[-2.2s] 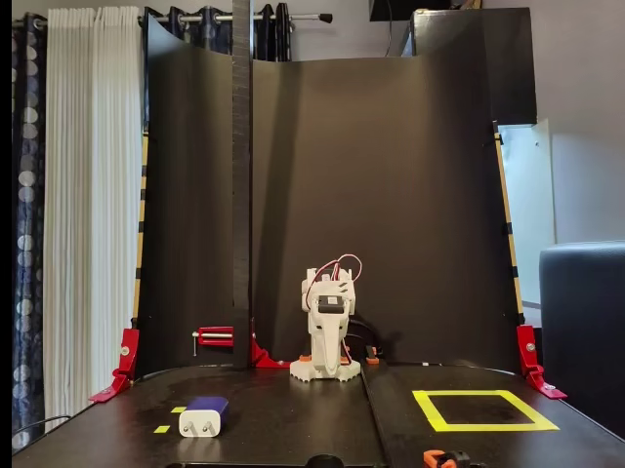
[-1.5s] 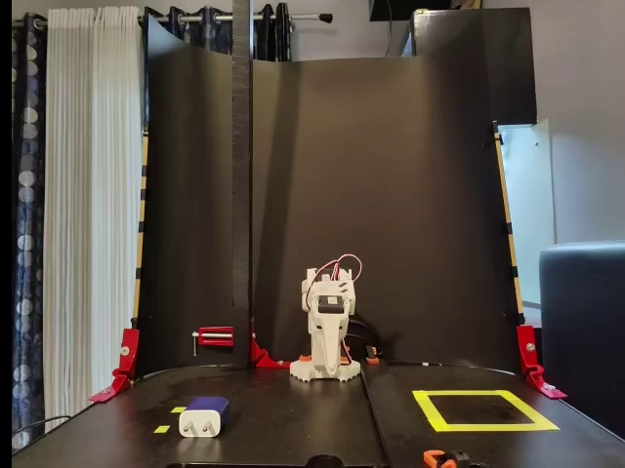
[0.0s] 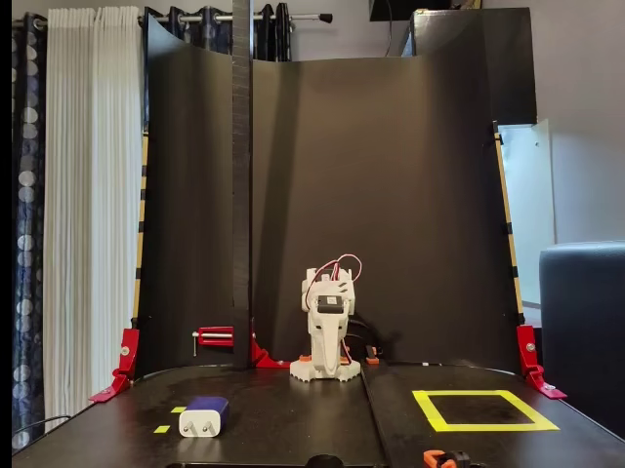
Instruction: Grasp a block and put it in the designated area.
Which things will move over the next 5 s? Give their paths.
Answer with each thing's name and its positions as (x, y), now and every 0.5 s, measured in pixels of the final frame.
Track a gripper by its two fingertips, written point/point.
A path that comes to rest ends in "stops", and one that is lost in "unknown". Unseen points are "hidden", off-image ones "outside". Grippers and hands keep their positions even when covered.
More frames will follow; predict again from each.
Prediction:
gripper: (335, 378)/(335, 378) (335, 378)/(335, 378) (327, 367)/(327, 367) (309, 330)/(309, 330) (293, 324)/(293, 324) (269, 348)/(269, 348) (228, 373)/(228, 373) (192, 386)/(192, 386) (186, 399)/(187, 399) (186, 397)/(238, 403) (186, 402)/(238, 407)

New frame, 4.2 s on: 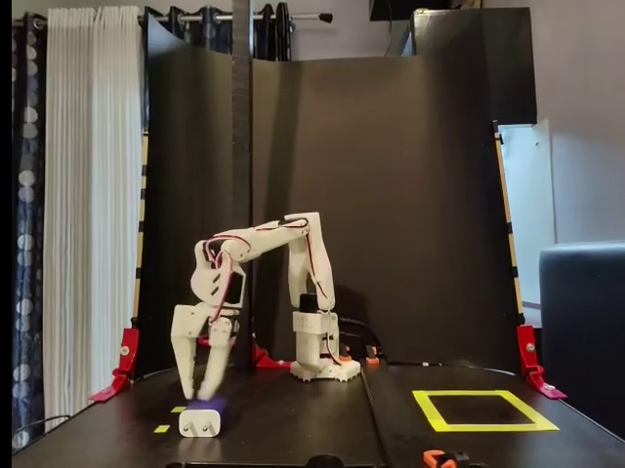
blue and white charger block: (204, 416) (204, 416) (204, 416) (204, 416) (204, 416) (203, 416) (213, 402) (236, 378) (280, 372) (353, 368) (425, 365)
gripper: (191, 402)/(199, 403) (184, 396)/(237, 402) (186, 412)/(238, 416) (183, 429)/(236, 433) (184, 430)/(237, 434) (185, 434)/(222, 436) (195, 421)/(232, 423) (222, 385)/(258, 387) (269, 391)/(307, 392) (366, 390)/(405, 390) (435, 379)/(470, 376)

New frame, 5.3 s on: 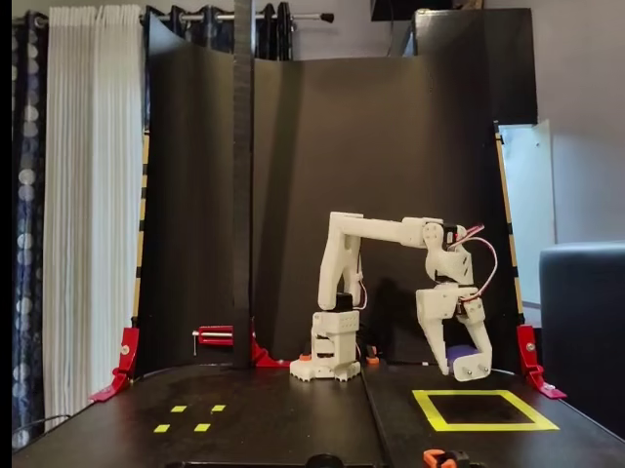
blue and white charger block: (469, 363) (476, 373) (477, 388) (477, 396) (481, 397) (479, 398) stops
gripper: (452, 376)/(484, 373) (460, 385)/(492, 382) (455, 401)/(485, 401) (459, 414)/(490, 414) (457, 413)/(488, 413) (453, 412)/(496, 412) (454, 409)/(498, 410) (456, 370)/(501, 367) (453, 358)/(483, 355) (454, 352)/(454, 352) (433, 326)/(433, 326)

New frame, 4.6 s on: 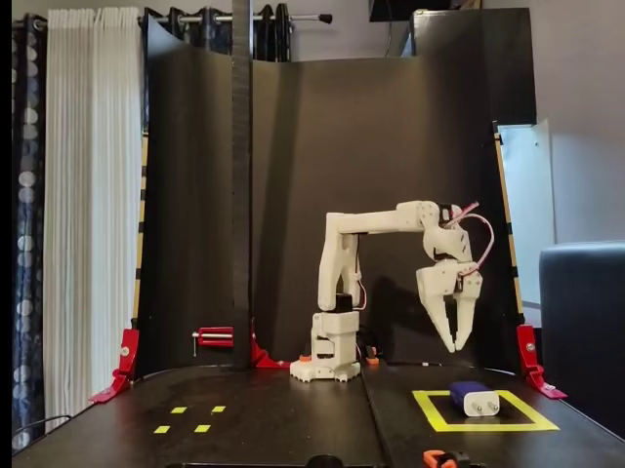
gripper: (456, 350)/(456, 350) (420, 319)/(420, 319) (353, 289)/(353, 289) (331, 270)/(331, 270) (330, 297)/(330, 297) (330, 334)/(330, 334) (329, 365)/(329, 365) (330, 377)/(330, 377) stops

